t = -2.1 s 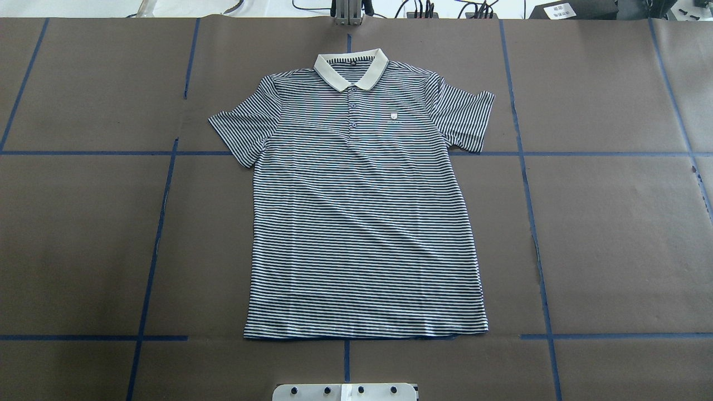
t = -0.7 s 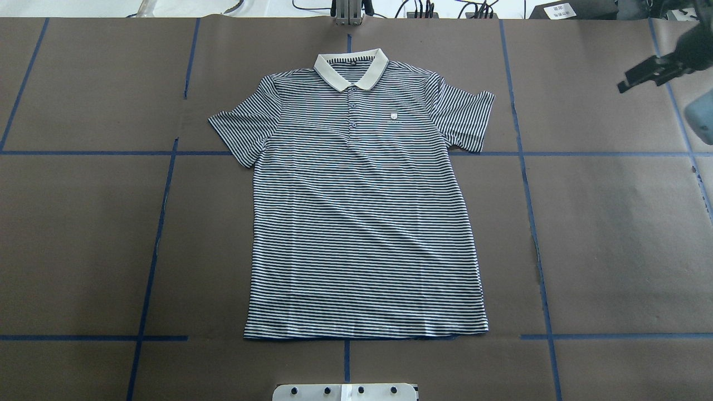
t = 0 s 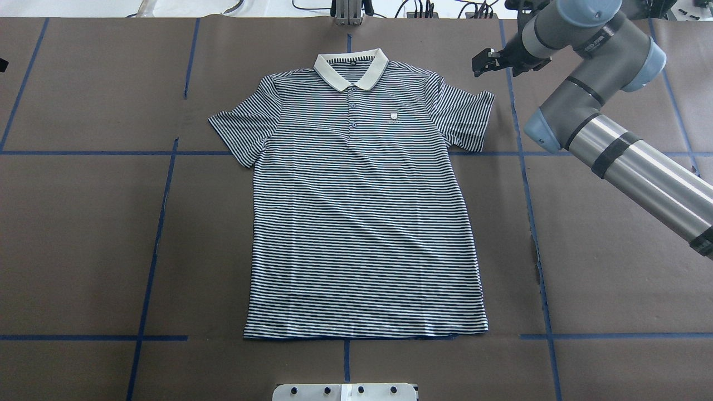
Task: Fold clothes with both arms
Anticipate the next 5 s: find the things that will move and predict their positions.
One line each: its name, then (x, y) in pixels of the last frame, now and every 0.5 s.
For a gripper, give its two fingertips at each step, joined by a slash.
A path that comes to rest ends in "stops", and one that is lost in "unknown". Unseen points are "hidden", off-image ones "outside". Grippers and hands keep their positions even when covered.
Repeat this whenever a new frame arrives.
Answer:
robot's left gripper: outside/(2, 68) outside/(10, 67) outside/(11, 68) outside/(12, 68) outside/(12, 67) outside/(12, 67) outside/(12, 68) outside/(12, 68) outside/(12, 69) stops
robot's right gripper: (477, 75)/(512, 74) (464, 85)/(498, 82) (467, 94)/(501, 90) (469, 96)/(498, 93) (477, 98)/(490, 96) (479, 95)/(480, 95) (447, 89)/(448, 89) (392, 104)/(393, 104) (389, 91)/(391, 91) (385, 83)/(393, 82) (362, 71)/(397, 70)

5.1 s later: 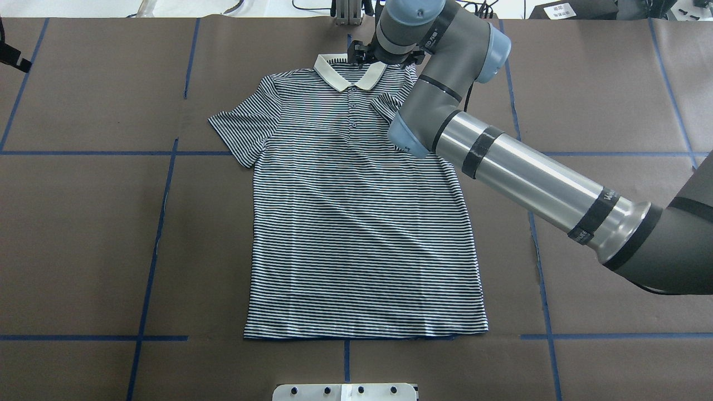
robot's left gripper: outside/(28, 69) (99, 80)/(139, 81) (176, 108)/(214, 103) (191, 116)/(228, 111) (201, 119)/(235, 114) (205, 119)/(234, 115) (222, 116)/(224, 116) (227, 111)/(227, 111) (263, 101)/(263, 101) (307, 87)/(307, 87) (312, 89)/(322, 86)
robot's right gripper: (363, 66)/(401, 67) (417, 73)/(458, 73) (496, 89)/(539, 79) (512, 98)/(554, 89) (514, 97)/(556, 88) (514, 96)/(555, 87) (514, 96)/(555, 87) (515, 96)/(556, 88) (518, 100)/(559, 91) stops

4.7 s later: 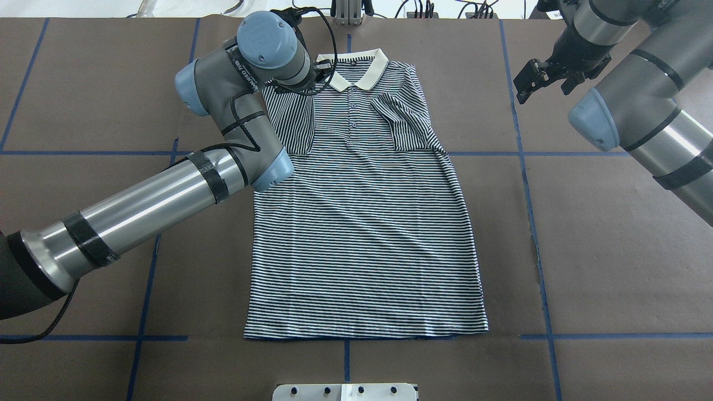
robot's left gripper: (310, 87)/(311, 86) (309, 90)/(331, 83) (283, 110)/(321, 100) (235, 130)/(279, 127) (223, 134)/(269, 133) stops
robot's right gripper: (520, 102)/(561, 93) (523, 104)/(564, 96) (514, 131)/(556, 127) (483, 201)/(523, 203) (458, 273)/(500, 277) (451, 314)/(494, 318) (457, 321)/(500, 326) (460, 324)/(494, 328) (460, 325)/(495, 329) (462, 321)/(497, 324) (466, 318)/(494, 321)

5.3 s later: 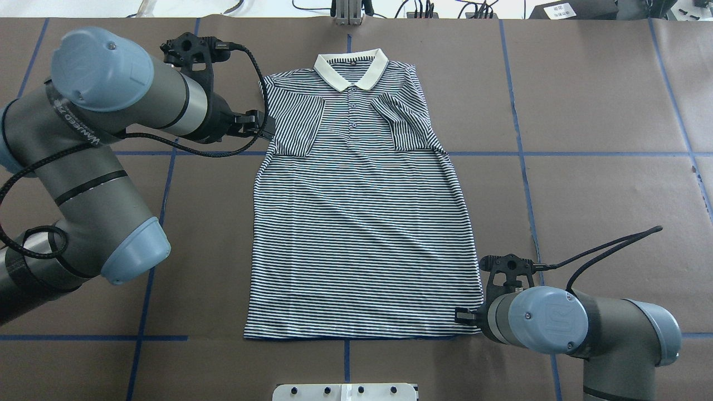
robot's left gripper: (222, 136)/(268, 135) (223, 136)/(268, 135) (221, 185)/(266, 176) (228, 282)/(270, 265) (230, 323)/(270, 304) (230, 333)/(271, 314) (230, 334)/(270, 315) (235, 332)/(267, 317) (247, 330)/(260, 324) (255, 329)/(256, 328) (248, 330)/(250, 329)
robot's right gripper: (472, 319)/(486, 320) (477, 319)/(478, 319) (474, 306)/(475, 306) (467, 298)/(468, 299) (460, 296)/(461, 296) (459, 295)/(460, 295) (459, 293)/(460, 293) (460, 291)/(461, 291) (461, 288)/(462, 288) (462, 286)/(463, 286) (460, 297)/(462, 297)

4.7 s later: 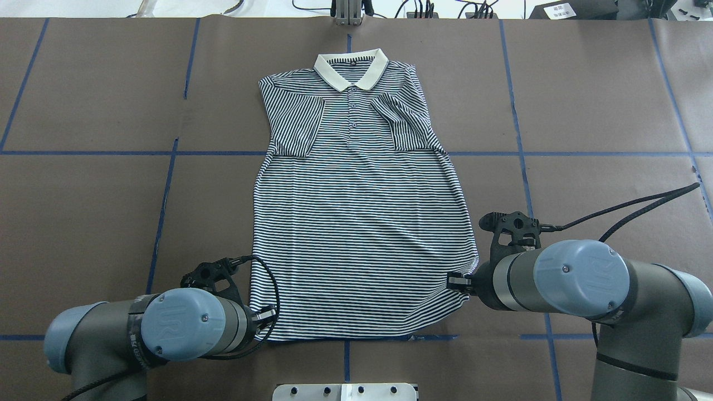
striped polo shirt: (360, 205) (357, 223) (353, 248) (350, 237) (348, 205) (346, 181) (344, 171) (343, 165) stops
robot's left gripper: (254, 328)/(256, 328) (243, 334)/(245, 333) (222, 360)/(224, 359) (220, 349)/(222, 348) (208, 245)/(210, 245) (217, 177)/(218, 177) (221, 124)/(222, 124) (224, 112)/(226, 112) (230, 108)/(232, 108) (234, 106)/(237, 105) (221, 110)/(249, 101)
robot's right gripper: (462, 287)/(463, 288) (461, 305)/(463, 305) (490, 343)/(492, 343) (474, 304)/(476, 304) (465, 181)/(466, 180) (448, 122)/(450, 122) (433, 95)/(434, 95) (433, 90)/(434, 90) (430, 87)/(431, 87) (428, 89)/(430, 89) (419, 91)/(444, 91)

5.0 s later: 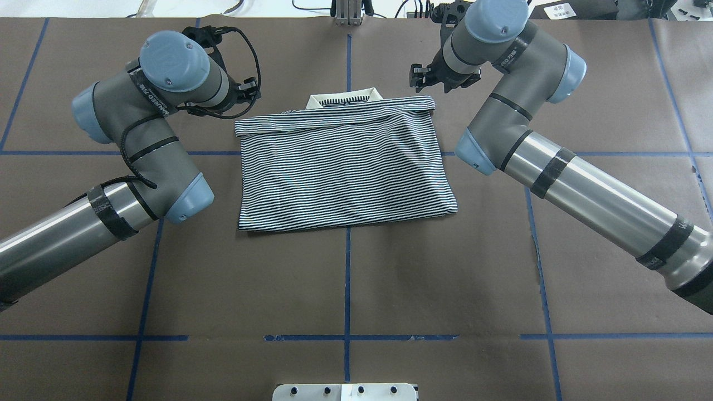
striped polo shirt: (343, 165) (343, 165) (343, 165) (343, 165) (343, 165) (352, 173) (361, 181) (370, 190) (404, 240) (423, 269) (423, 270)
robot's left gripper: (222, 110)/(248, 101) (217, 109)/(256, 97) (215, 110)/(256, 97) (213, 114)/(253, 101) (210, 117)/(250, 105) (209, 118)/(249, 105) (210, 118)/(250, 105) (212, 118)/(252, 106) (219, 130)/(259, 116) (234, 150)/(273, 135) (274, 235)/(313, 215)
robot's right gripper: (419, 90)/(443, 91) (414, 128)/(451, 128) (417, 177)/(454, 182) (424, 197)/(460, 201) (425, 201)/(461, 205) (432, 206)/(450, 208) (440, 211)/(442, 211) (463, 248)/(465, 248) (501, 338)/(503, 338) (499, 363)/(520, 363) (480, 288)/(520, 292)

